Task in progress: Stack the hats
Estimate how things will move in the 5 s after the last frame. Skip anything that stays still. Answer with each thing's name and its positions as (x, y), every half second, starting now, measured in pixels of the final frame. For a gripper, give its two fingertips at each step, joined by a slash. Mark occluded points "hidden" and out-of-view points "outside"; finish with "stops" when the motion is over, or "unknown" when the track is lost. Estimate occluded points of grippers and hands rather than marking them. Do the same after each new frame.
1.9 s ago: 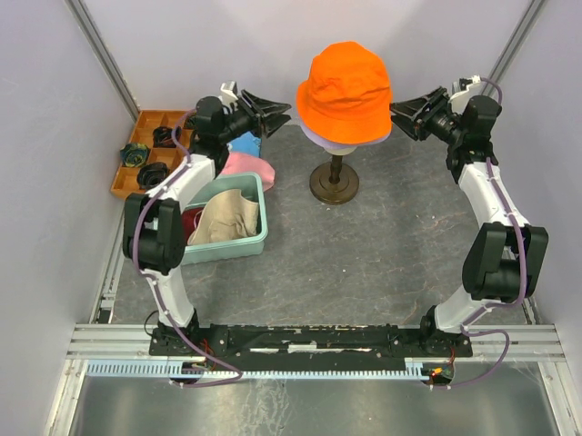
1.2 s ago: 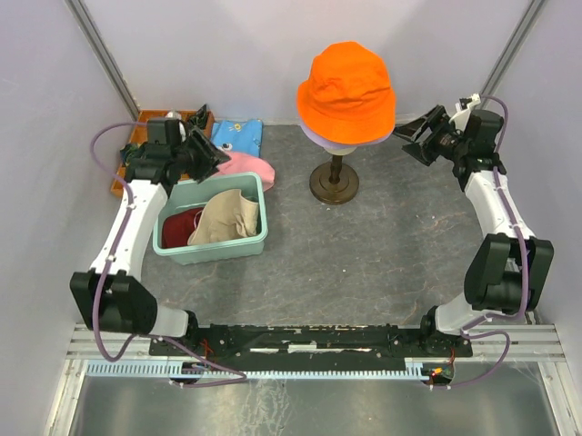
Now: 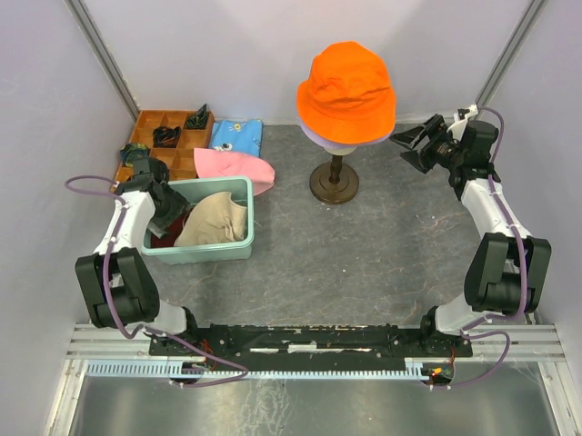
maroon bucket hat: (179, 226) (174, 227) (174, 220) (179, 191) (179, 185) (195, 180) (204, 177) (200, 178) (196, 179) stops
beige hat: (213, 222) (204, 223) (203, 221) (205, 209) (198, 213) (205, 215) (209, 216) stops
robot's left gripper: (169, 233)/(185, 215) (169, 231)/(184, 212) (181, 219)/(181, 219) (182, 171)/(182, 171) (175, 171)/(175, 171) (202, 181)/(202, 181) (184, 177)/(204, 168) (176, 165)/(203, 153) (171, 148)/(202, 141) (177, 159)/(188, 127) (191, 169)/(187, 136)
robot's right gripper: (393, 137)/(402, 153) (392, 138)/(401, 153) (392, 136)/(400, 151) (393, 133)/(400, 148) (387, 134)/(394, 147) stops

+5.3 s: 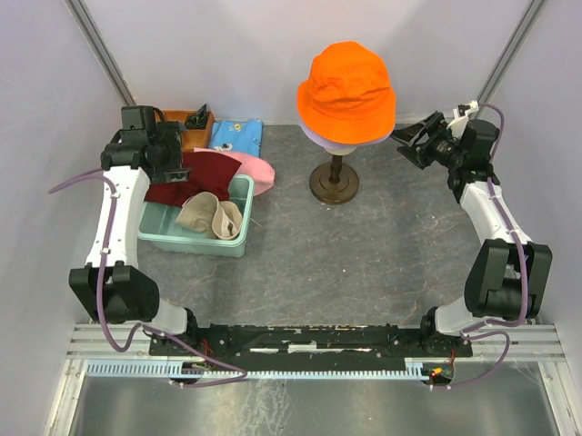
maroon bucket hat: (193, 178) (195, 179) (197, 180) (197, 180) (197, 180) (197, 180) (197, 180) (197, 180) (197, 179) (197, 162) (200, 112)
robot's left gripper: (189, 167)/(185, 134) (194, 181)/(190, 149) (197, 181)/(194, 150) (200, 192)/(200, 160) (199, 205)/(201, 174) (175, 183)/(179, 151) (176, 198)/(182, 167) (171, 199)/(177, 168) (175, 205)/(181, 178) (175, 184)/(175, 184) (165, 118)/(165, 118)
robot's right gripper: (391, 134)/(399, 148) (394, 133)/(402, 147) (396, 132)/(403, 146) (397, 130)/(404, 145) (396, 133)/(403, 147) (396, 133)/(403, 147) (396, 133)/(403, 147) (396, 134)/(402, 149) (396, 134)/(402, 149) (396, 134)/(402, 149) (402, 115)/(409, 128)

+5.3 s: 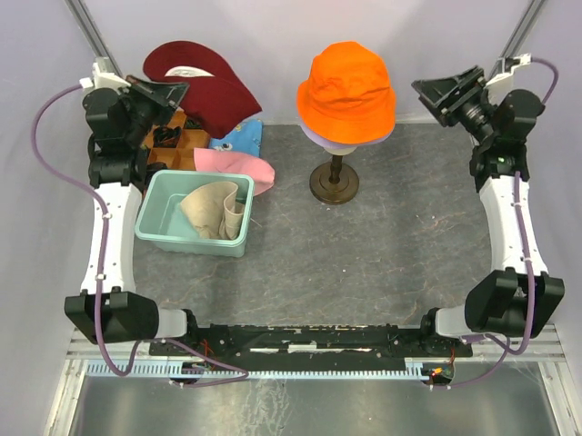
maroon bucket hat: (202, 87) (235, 64) (271, 59) (278, 74) (283, 83) (284, 89) (278, 72) (281, 40) (302, 39) stops
robot's left gripper: (186, 85)/(186, 85) (214, 59)/(214, 59) (250, 56)/(250, 56) (262, 70)/(262, 70) (272, 77)/(272, 77) (269, 86)/(269, 86) (248, 83)/(254, 87) (198, 75)/(240, 91) (245, 86)/(280, 100) (257, 95)/(286, 96) (263, 87)/(294, 87)
robot's right gripper: (416, 83)/(422, 96) (404, 44)/(406, 52) (364, 33)/(363, 47) (333, 24)/(322, 59) (300, 36)/(291, 74) (302, 33)/(291, 71) (295, 31)/(295, 31) outside outside stops

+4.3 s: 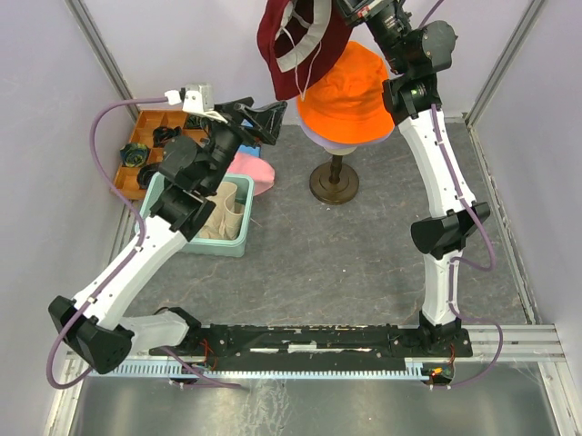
maroon bucket hat: (302, 39) (302, 38) (303, 30) (310, 14) (318, 4) (329, 20) (335, 35) (337, 48) (340, 63) (338, 75) (334, 77)
robot's left gripper: (253, 98)/(283, 100) (260, 86)/(291, 86) (276, 82)/(284, 82) (304, 55)/(304, 55) (288, 24)/(288, 24) (291, 34)/(291, 34) (293, 65)/(293, 65) (284, 64)/(284, 64) (285, 81)/(285, 81) (289, 101)/(289, 101) (268, 108)/(276, 110)
robot's right gripper: outside outside outside outside outside (377, 31)/(377, 31) (381, 53)/(381, 53) (388, 59)/(388, 59) (392, 80)/(392, 80) (388, 89)/(388, 89) (393, 73)/(393, 73)

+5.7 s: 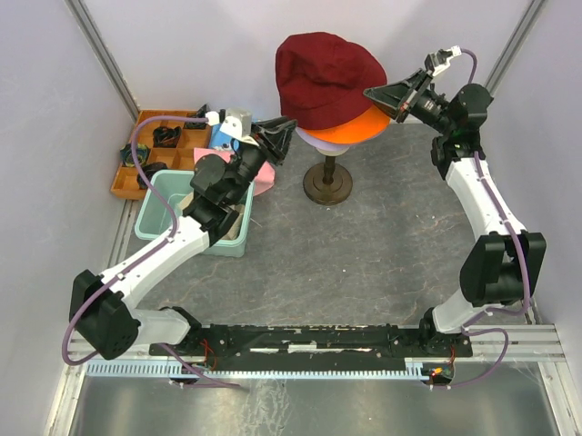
maroon bucket hat: (328, 80) (338, 81) (337, 86) (329, 95) stops
robot's left gripper: (287, 116)/(294, 119) (289, 117)/(296, 120) (295, 122)/(303, 125) (296, 122)/(305, 125) (298, 122)/(307, 125) (300, 120)/(309, 123) (299, 112)/(310, 115) (302, 103)/(313, 107) stops
robot's right gripper: (366, 92)/(366, 92) (385, 87)/(385, 87) (370, 102)/(370, 102) (358, 123)/(358, 123) (357, 121)/(360, 126) (368, 114)/(377, 123) (390, 72)/(397, 82) (382, 56)/(382, 70) (376, 32)/(374, 45) (370, 41)/(368, 53) (364, 43)/(363, 56)

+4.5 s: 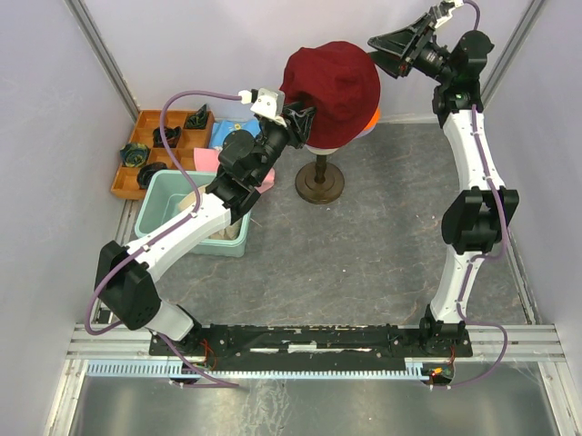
orange bucket hat: (331, 96) (331, 96) (331, 96) (331, 96) (331, 96) (328, 95) (323, 94) (322, 95) stops
lavender hat: (330, 104) (330, 104) (330, 104) (330, 104) (330, 104) (327, 104) (323, 105) (321, 106) stops
robot's left gripper: (302, 102)/(314, 106) (302, 102)/(314, 106) (301, 101)/(312, 105) (297, 103)/(311, 107) (276, 89)/(299, 95) (256, 82)/(282, 88) (260, 96)/(286, 102) (245, 113)/(269, 112) (243, 111)/(269, 105) (237, 99)/(253, 91) (263, 112)/(268, 98)
robot's right gripper: (369, 42)/(368, 55) (361, 44)/(360, 57) (355, 55)/(355, 55) (357, 62)/(357, 62) (359, 66)/(359, 66) (356, 66)/(356, 66) (355, 73)/(355, 73) (359, 78)/(359, 78) (356, 94)/(356, 94) stops

